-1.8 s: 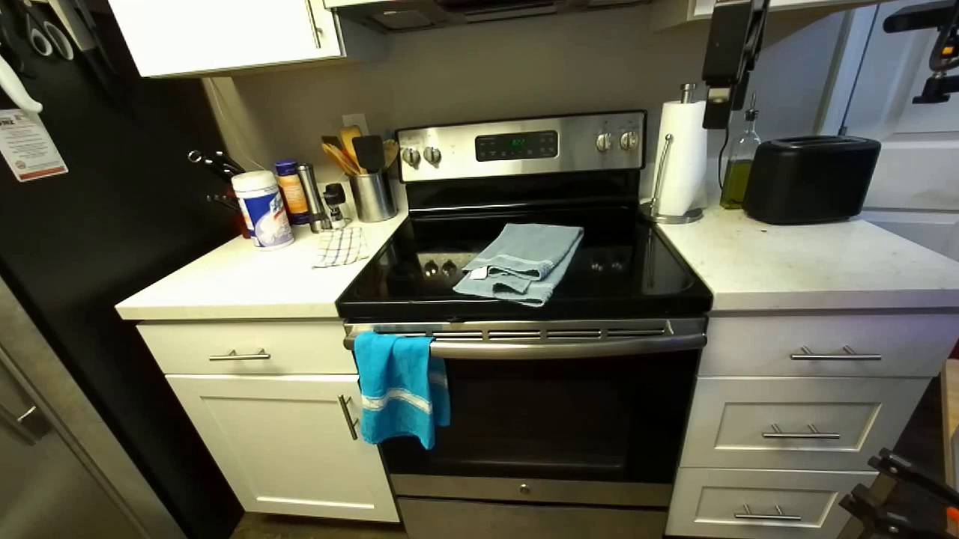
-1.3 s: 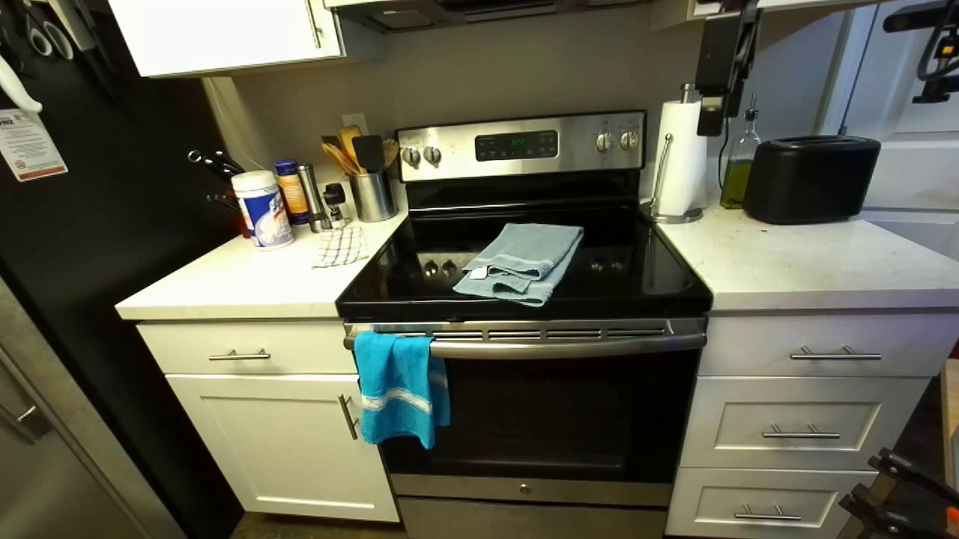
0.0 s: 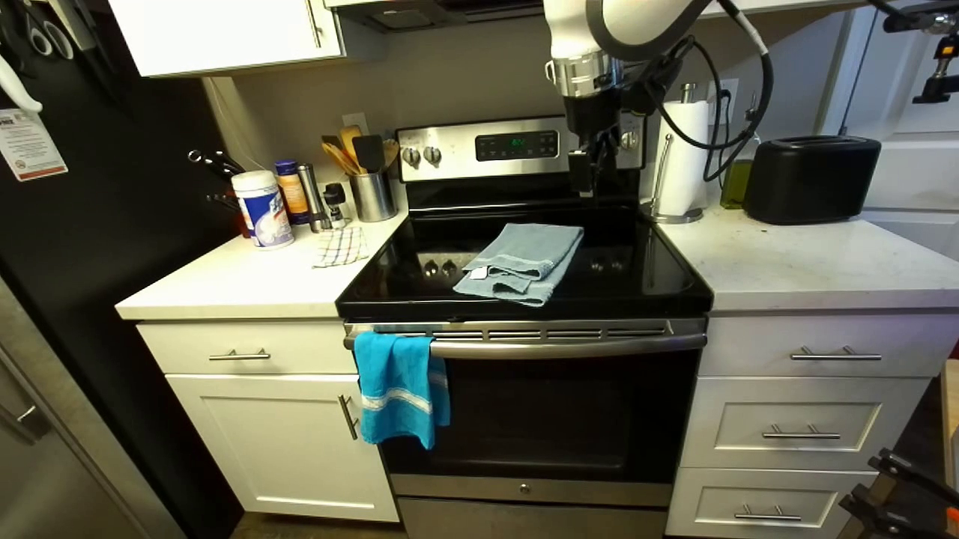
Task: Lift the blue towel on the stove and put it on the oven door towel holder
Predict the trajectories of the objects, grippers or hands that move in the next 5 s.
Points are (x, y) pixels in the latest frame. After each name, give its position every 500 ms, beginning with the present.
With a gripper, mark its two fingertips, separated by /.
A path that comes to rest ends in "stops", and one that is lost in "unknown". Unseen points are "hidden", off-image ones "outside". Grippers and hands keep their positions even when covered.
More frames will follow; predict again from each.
gripper: (610, 177)/(591, 205) (610, 186)/(592, 215) (603, 188)/(581, 217) (578, 213)/(555, 242) (551, 213)/(530, 244) (539, 222)/(519, 253) (534, 233)/(515, 264) (530, 242)/(512, 274) (536, 237)/(518, 268) (534, 234)/(517, 266) (517, 237)/(499, 270)

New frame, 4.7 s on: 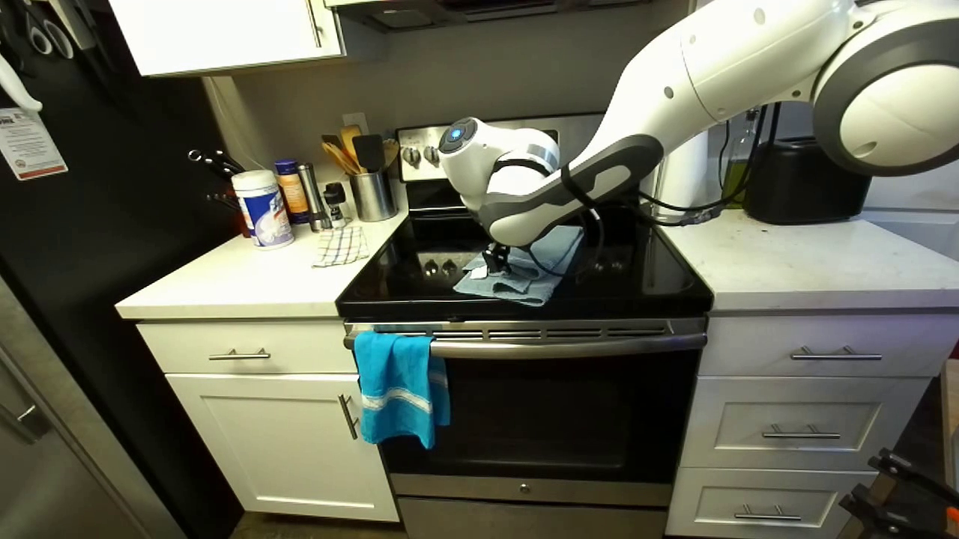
grey-blue towel: (523, 264) (523, 264) (523, 264) (523, 264) (523, 264) (523, 263) (523, 259) (523, 249) (522, 228) (520, 201) (519, 187)
gripper: (526, 235)/(508, 267) (515, 240)/(497, 272) (520, 242)/(502, 274) (530, 240)/(513, 272) (536, 235)/(520, 265) (532, 245)/(524, 259) (526, 242)/(524, 244) (514, 191)/(512, 193) (513, 148)/(511, 150) (506, 93)/(504, 94) (498, 49)/(497, 50)

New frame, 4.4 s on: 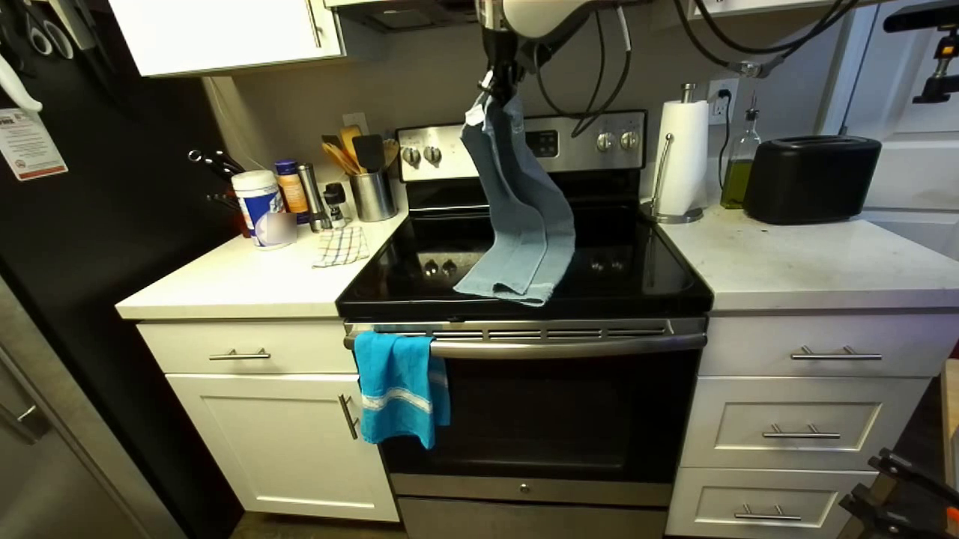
grey-blue towel: (520, 204) (519, 190) (519, 176) (524, 165) (548, 165) (565, 168) (581, 174) (576, 184) (569, 191) (562, 216) (551, 260)
gripper: (508, 103)/(506, 105) (499, 56)/(497, 58) (508, 20)/(507, 22) outside outside outside outside outside outside (564, 59)/(564, 61) (547, 121)/(546, 123)

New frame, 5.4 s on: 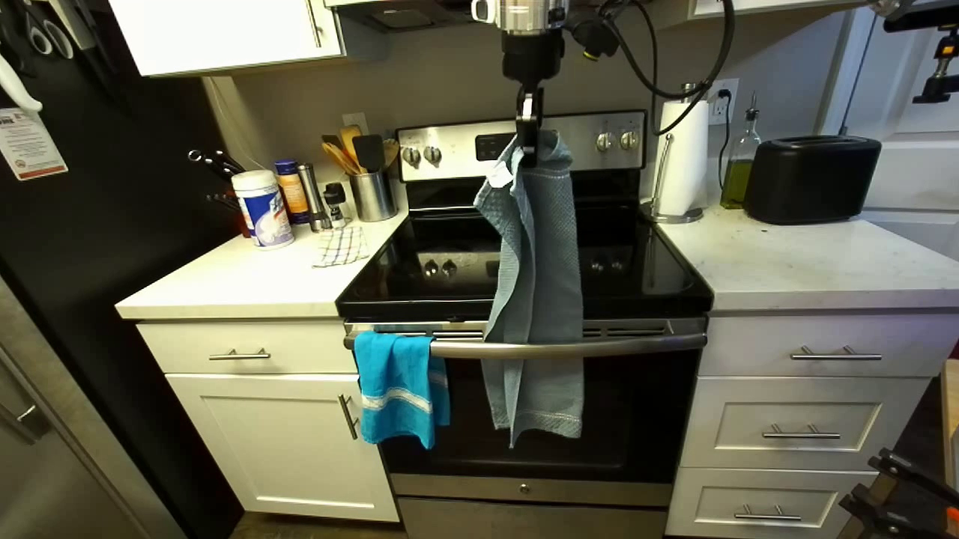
grey-blue towel: (536, 290) (539, 314) (542, 332) (538, 357) (532, 388) (522, 402) (518, 408) (514, 414) (509, 419) hidden (506, 416)
gripper: (529, 164)/(529, 166) (532, 205)/(532, 206) (545, 238)/(546, 240) (533, 278)/(535, 280) (521, 333)/(523, 336) (500, 356)/(502, 359) (438, 354)/(440, 357) (469, 365)/(471, 368) (504, 414)/(506, 417) (503, 455)/(506, 459) (502, 465)/(505, 469)

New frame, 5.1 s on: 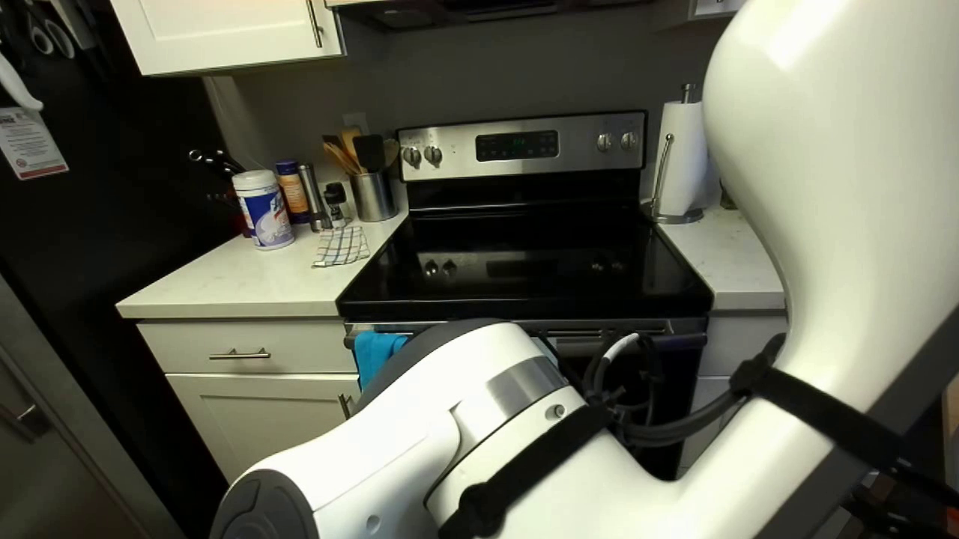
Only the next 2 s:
gripper: (502, 467)/(505, 470) (499, 472)/(507, 481) (483, 453)/(517, 491) (465, 393)/(508, 453) (466, 316)/(494, 372)

